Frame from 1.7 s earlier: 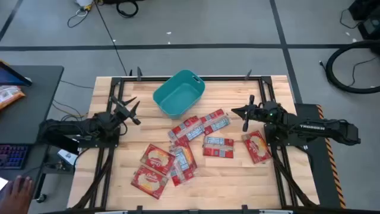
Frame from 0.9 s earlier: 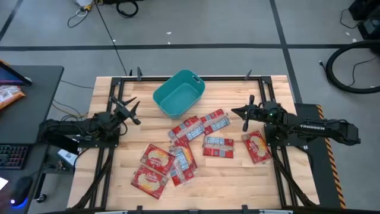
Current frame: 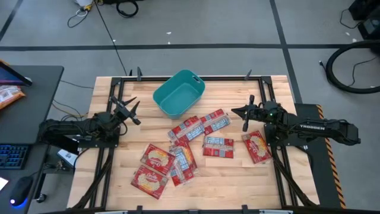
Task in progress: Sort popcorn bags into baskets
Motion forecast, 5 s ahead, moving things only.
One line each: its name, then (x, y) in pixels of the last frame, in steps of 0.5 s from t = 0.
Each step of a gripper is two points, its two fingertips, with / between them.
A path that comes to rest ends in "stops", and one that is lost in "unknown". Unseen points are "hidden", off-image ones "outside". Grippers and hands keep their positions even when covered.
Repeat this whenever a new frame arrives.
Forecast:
robot's left gripper: (137, 97)/(140, 101) (137, 97)/(140, 101) (137, 97)/(140, 101) (142, 102)/(143, 103) (141, 101)/(140, 100) (139, 97)/(138, 97) (136, 98)/(135, 99) (141, 103)/(141, 104) (152, 113)/(154, 114) (157, 121)/(158, 122) (158, 116)/(157, 117)
robot's right gripper: (231, 110)/(231, 109) (231, 110)/(231, 109) (231, 110)/(231, 109) (231, 110)/(231, 109) (232, 106)/(232, 106) (238, 93)/(238, 93) (238, 93)/(238, 93) (226, 103)/(226, 103) (218, 110)/(218, 109) (206, 120)/(209, 115) (199, 124)/(202, 121)

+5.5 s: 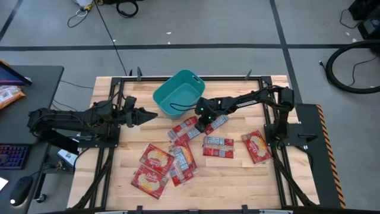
red popcorn bag: (188, 130) (191, 121) (194, 112) (190, 103) (182, 99) (175, 94) (176, 97) (178, 100) stops
robot's left gripper: (158, 115)/(156, 116) (157, 112)/(154, 113) (150, 100)/(145, 102) (145, 95)/(139, 98) (144, 93)/(139, 96) (144, 93)/(139, 96) (149, 96)/(146, 99) (154, 100)/(151, 103) (159, 116)/(159, 119) (156, 129)/(157, 132) (156, 128)/(157, 130)
robot's right gripper: (199, 124)/(200, 124) (199, 118)/(199, 118) (203, 107)/(203, 107) (198, 89)/(198, 88) (186, 82)/(186, 82) (179, 84)/(179, 84) (179, 91)/(180, 91) (188, 90)/(190, 87) (190, 112)/(191, 108) (202, 130)/(203, 125) (206, 139)/(206, 134)

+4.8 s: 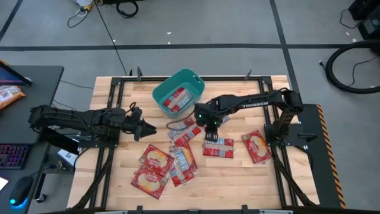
red popcorn bag: (213, 119) (213, 119) (213, 119) (213, 119) (213, 119) (213, 119) (211, 117) (199, 109) (177, 91) (177, 91) (179, 94)
robot's left gripper: (156, 129)/(157, 132) (158, 125)/(158, 127) (159, 121)/(159, 124) (159, 122)/(159, 124) (157, 109)/(156, 110) (156, 106)/(154, 107) (155, 104)/(154, 107) (153, 102)/(150, 104) (153, 101)/(150, 103) (151, 97)/(149, 100) (158, 110)/(157, 112)
robot's right gripper: (208, 135)/(208, 131) (204, 139)/(204, 135) (211, 132)/(212, 126) (213, 125)/(213, 118) (214, 121)/(213, 115) (215, 121)/(214, 118) (215, 117)/(215, 117) (201, 109)/(201, 109) (179, 90)/(179, 89) (180, 91)/(180, 90) (184, 88)/(185, 83)

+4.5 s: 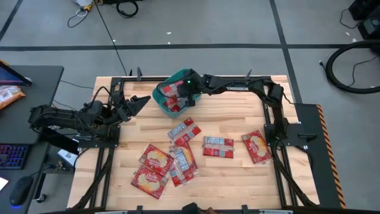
red popcorn bag: (177, 91) (179, 94) (182, 97) stops
robot's left gripper: (151, 97)/(149, 100) (158, 110)/(157, 112) (157, 127)/(158, 129) (159, 139)/(160, 142) (159, 154)/(161, 158) (165, 150)/(167, 156) (165, 150)/(163, 157) (160, 155)/(158, 160) (159, 154)/(159, 154) (164, 147)/(164, 147) (183, 130)/(183, 131)
robot's right gripper: (180, 91)/(180, 90) (184, 88)/(185, 83) (188, 109)/(189, 103) (199, 127)/(199, 121) (210, 118)/(210, 111) (215, 115)/(214, 108) (221, 116)/(219, 109) (220, 112)/(219, 105) (219, 107)/(219, 101) (219, 101)/(219, 95) (219, 103)/(219, 96)

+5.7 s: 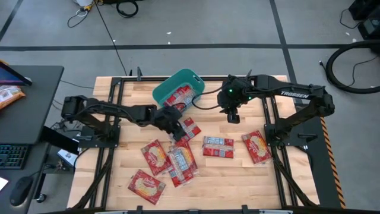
red popcorn bag: (218, 147) (218, 147) (218, 147) (218, 147) (218, 147) (217, 144) (217, 137) (213, 128) stops
robot's left gripper: (183, 132)/(186, 135) (185, 134)/(189, 137) (187, 132)/(191, 136) (183, 124)/(186, 128) (182, 122)/(183, 126) (180, 129)/(181, 134) (181, 128)/(181, 133) (181, 123)/(183, 127) (183, 116)/(185, 120) (185, 116)/(186, 119) (183, 126)/(183, 128)
robot's right gripper: (220, 113)/(219, 107) (224, 123)/(223, 117) (227, 136)/(226, 131) (218, 146)/(218, 141) (216, 148)/(216, 142) (216, 144)/(216, 143) (216, 135)/(216, 135) (215, 124)/(215, 124) (203, 118)/(203, 116) (199, 127)/(199, 120) (193, 122)/(197, 116)

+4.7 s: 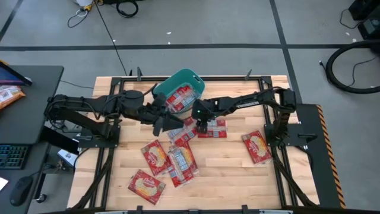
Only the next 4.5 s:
red popcorn bag: (212, 128) (212, 128) (213, 128) (213, 127) (210, 122) (203, 113) (195, 105) (187, 97) (184, 95) (183, 95)
robot's left gripper: (184, 122)/(184, 125) (183, 126)/(183, 129) (183, 126)/(183, 129) (183, 126)/(183, 129) (183, 126)/(183, 129) (184, 121)/(184, 124) (186, 112)/(184, 115) (183, 101)/(179, 105) (183, 90)/(182, 93) (183, 84)/(182, 87)
robot's right gripper: (197, 124)/(198, 117) (195, 122)/(198, 116) (200, 124)/(203, 119) (202, 123)/(202, 123) (197, 117)/(197, 117) (196, 107)/(196, 107) (188, 95)/(188, 95) (182, 88)/(182, 88) (178, 85)/(179, 85) (177, 82)/(177, 82)

